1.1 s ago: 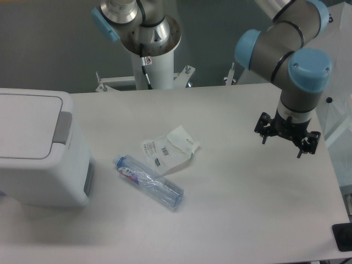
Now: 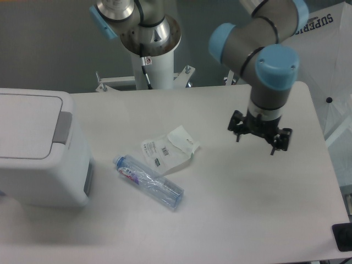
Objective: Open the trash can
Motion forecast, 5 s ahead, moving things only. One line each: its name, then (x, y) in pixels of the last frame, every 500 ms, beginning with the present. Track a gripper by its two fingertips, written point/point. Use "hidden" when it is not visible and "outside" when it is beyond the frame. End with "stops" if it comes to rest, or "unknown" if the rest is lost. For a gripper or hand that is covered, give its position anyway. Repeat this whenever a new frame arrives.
gripper: (271, 150)/(240, 138) (233, 158)/(199, 153) (181, 157)/(143, 154) (133, 135)/(89, 129) (111, 137)/(68, 129) (108, 138)/(67, 130) (109, 139)/(68, 131) (109, 139)/(68, 131) (124, 141)/(82, 135) (196, 160)/(158, 159) (259, 163)/(224, 164)

